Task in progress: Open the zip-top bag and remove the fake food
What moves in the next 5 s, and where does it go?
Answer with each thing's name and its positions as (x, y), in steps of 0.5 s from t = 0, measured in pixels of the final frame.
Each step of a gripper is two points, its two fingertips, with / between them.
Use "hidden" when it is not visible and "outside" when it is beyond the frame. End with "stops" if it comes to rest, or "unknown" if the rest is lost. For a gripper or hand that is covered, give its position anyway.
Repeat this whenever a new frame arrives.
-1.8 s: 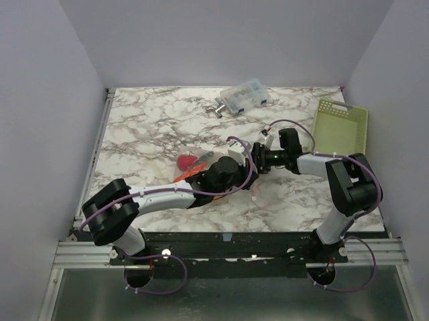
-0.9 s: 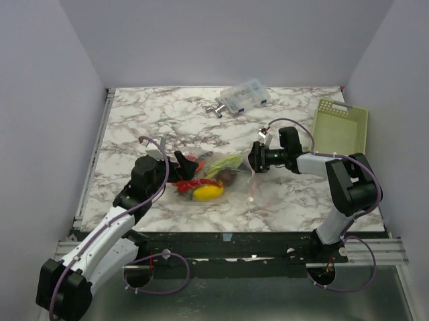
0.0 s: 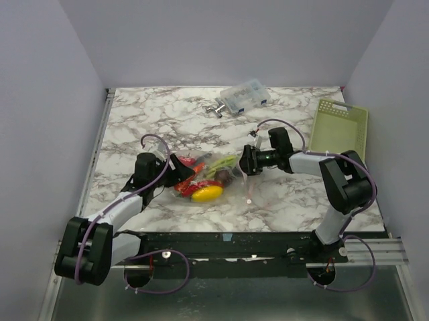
dark maroon fake fruit: (224, 177) (226, 175) (227, 173) (230, 171) (232, 169) (232, 169) (236, 167) (247, 165) (255, 164) (262, 159) (270, 155)
green fake celery: (222, 165) (225, 162) (226, 162) (224, 161) (222, 161) (223, 161) (225, 161) (228, 160) (229, 161) stops
yellow fake lemon: (207, 193) (212, 192) (214, 192) (217, 190) (219, 188) (220, 188) (220, 187) (218, 185) stops
red fake chili pepper: (202, 185) (208, 184) (210, 183) (212, 183) (214, 183) (214, 183) (214, 181) (213, 180) (212, 180) (216, 189) (217, 193)
robot's left gripper: (184, 175)/(194, 171) (190, 173)/(196, 171) (191, 173)/(197, 171) (194, 172)/(198, 170) (196, 171)/(200, 170) (196, 172)/(200, 170) (192, 173)/(196, 171) (190, 173)/(193, 172) (189, 173)/(192, 172) (179, 178)/(192, 174) (171, 177)/(187, 173)
robot's right gripper: (230, 174)/(236, 175) (232, 174)/(240, 174) (232, 173)/(241, 173) (226, 169)/(236, 170) (222, 166)/(234, 167) (222, 168)/(235, 167) (230, 165)/(241, 163) (238, 162)/(249, 158) (247, 160)/(257, 157) (254, 156)/(265, 153) (264, 151)/(275, 148)

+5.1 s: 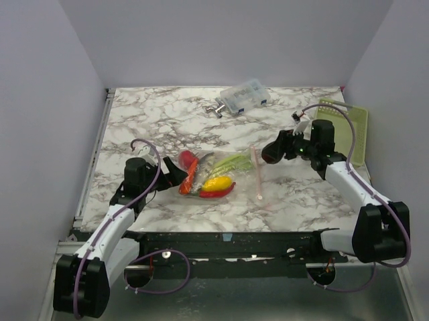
dark maroon fake fruit: (271, 154) (287, 147) (312, 140) (322, 138) (324, 142) (329, 150) (331, 151) (333, 151) hidden (335, 152) (335, 152)
robot's left gripper: (170, 177)/(187, 173) (165, 173)/(182, 170) (159, 163)/(179, 164) (156, 163)/(177, 167) (155, 163)/(176, 167) (156, 163)/(177, 167) (157, 164)/(177, 167) (163, 164)/(182, 169) (172, 179)/(188, 182) (186, 194)/(200, 196) (220, 187)/(240, 197)
robot's right gripper: (265, 150)/(276, 147) (278, 142)/(290, 141) (307, 133)/(320, 137) (318, 127)/(332, 134) (322, 132)/(336, 140) (321, 132)/(338, 141) (321, 126)/(339, 131) (300, 142)/(313, 139) (266, 164)/(272, 159) (255, 173)/(259, 168) (249, 177)/(252, 174)

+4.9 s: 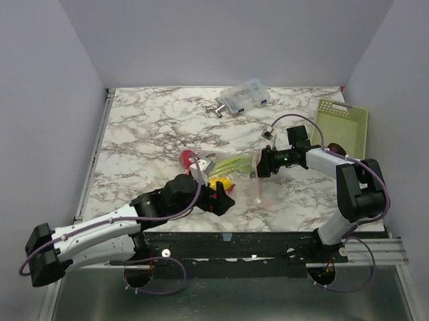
clear zip-top bag: (220, 175) (219, 175) (218, 175) (217, 175) (216, 176) (213, 176) (210, 177) stops
green fake celery: (233, 165) (231, 168) (229, 171) (228, 172) (228, 172) (231, 175) (234, 178) (230, 178) (225, 176) stops
robot's left gripper: (216, 191)/(234, 200) (244, 180)/(264, 184) (234, 186)/(251, 189) (233, 185)/(246, 188) (233, 184)/(233, 184) (231, 185)/(231, 185) (232, 186)/(232, 186) (235, 183)/(235, 183) (234, 182)/(234, 182) (232, 184)/(232, 184) (229, 182)/(229, 182)
robot's right gripper: (250, 176)/(253, 173) (244, 178)/(246, 175) (242, 179)/(245, 177) (242, 179)/(244, 176) (242, 179)/(244, 176) (243, 184)/(244, 173) (246, 186)/(245, 175) (242, 183)/(241, 173) (240, 183)/(240, 169) (238, 176)/(238, 169) (237, 172)/(237, 169)

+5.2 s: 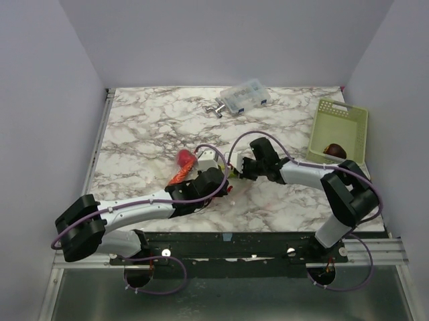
clear zip-top bag: (208, 177) (214, 176) (221, 176) (220, 176) (219, 175) (217, 175) (215, 175) (215, 174) (216, 174) (218, 173) (220, 172)
green fake celery: (223, 173) (230, 171) (237, 170) (237, 175) (237, 181) hidden hidden hidden hidden (234, 171) (238, 173)
orange fake carrot: (181, 173) hidden hidden hidden (191, 168) (191, 168) (191, 168) (191, 167) (192, 167) (192, 165) (191, 163)
round red fake fruit: (186, 158) hidden hidden hidden (199, 154) (197, 154) (193, 155) (192, 156) (192, 155) (194, 153) (199, 149)
robot's left gripper: (227, 181)/(227, 181) (224, 172)/(224, 172) (218, 168)/(218, 168) (220, 168)/(220, 168) (229, 176)/(229, 176) (234, 177)/(234, 177) (235, 176)/(235, 176) (234, 177)/(234, 177) (230, 175)/(230, 175) stops
robot's right gripper: (238, 173)/(238, 172) (234, 166)/(234, 164) (235, 170)/(236, 168) (239, 170)/(239, 168) (250, 188)/(250, 184) (245, 188)/(245, 171) (242, 182)/(245, 164) (239, 176)/(242, 160) (241, 167)/(241, 164) (241, 173)/(242, 171) (243, 176)/(244, 174)

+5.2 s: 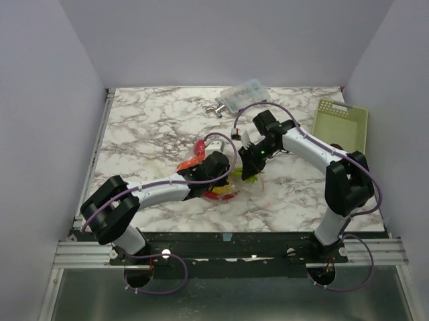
clear zip-top bag: (221, 171) (222, 169) (222, 167) (225, 166) (230, 167) (232, 166) (232, 162) (232, 159) (230, 159) (228, 159) (226, 160)
green fake celery: (240, 174) (240, 171) (239, 166) (241, 169) (245, 174) (250, 177) (257, 172) (258, 169) (251, 167) (249, 166) (247, 165)
yellow fake lemon: (221, 188) hidden hidden hidden (229, 180) (231, 180) (238, 179) (242, 177) (240, 174) stops
red fake chili pepper: (219, 196) (220, 192) (220, 188) (222, 187) (225, 188) (228, 186) (231, 184) stops
orange fake carrot: (191, 162) (193, 156) (192, 150) (201, 146) (215, 143) (219, 141) (219, 142) (218, 142) (215, 142) (212, 144) (209, 146)
round red fake fruit: (201, 148) (205, 143) (206, 139) (216, 138) (232, 139) (234, 137) (231, 134) (227, 132) (224, 132) (220, 133) (216, 134)
robot's left gripper: (226, 175)/(226, 175) (226, 174)/(226, 174) (231, 169)/(231, 169) (233, 168)/(233, 168) (232, 165)/(232, 165) (244, 169)/(244, 169) (251, 168)/(251, 168) stops
robot's right gripper: (242, 179)/(243, 177) (240, 186)/(241, 185) (236, 168)/(236, 167) (232, 173)/(233, 173) (239, 180)/(240, 180) (253, 190)/(256, 186) (256, 183)/(265, 170) (259, 185)/(267, 167) (262, 182)/(269, 164) (262, 179)/(270, 162) (260, 181)/(265, 161)

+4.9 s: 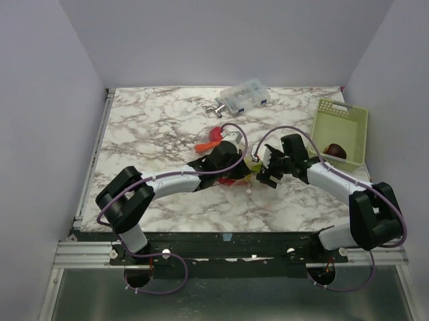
green fake celery: (248, 165) (244, 163) (241, 160) (241, 158) (241, 157) (238, 156) (238, 156) (254, 161) (263, 163) (261, 165) (258, 167)
yellow fake lemon: (237, 174) (235, 173) (235, 169) (236, 168) (237, 168) (238, 167) (239, 165) (241, 169) (241, 171) (234, 169) (226, 167)
orange fake carrot: (209, 146) (208, 145) (207, 146) (206, 147) (205, 148) (203, 150) (204, 150) (215, 146) (214, 147) (215, 145) (217, 143)
round red fake fruit: (217, 134) (215, 134) hidden hidden hidden hidden hidden (225, 138) (225, 138) (227, 138) (229, 138)
robot's left gripper: (250, 171)/(250, 171) (246, 165)/(253, 165) (218, 139)/(236, 138) (230, 147)/(237, 148) (232, 153)/(236, 153) (232, 153)/(235, 154) (230, 151)/(237, 152) (220, 142)/(237, 145) (229, 171)/(250, 176) (229, 180)/(252, 176) (228, 182)/(247, 182)
robot's right gripper: (260, 181)/(265, 161) (258, 179)/(263, 160) (257, 173)/(262, 154) (257, 171)/(259, 151) (256, 168)/(257, 148) (254, 163)/(255, 146) (255, 157)/(256, 152) (262, 165)/(262, 163) (260, 167)/(261, 166) (256, 170)/(257, 169) (252, 170)/(253, 170)

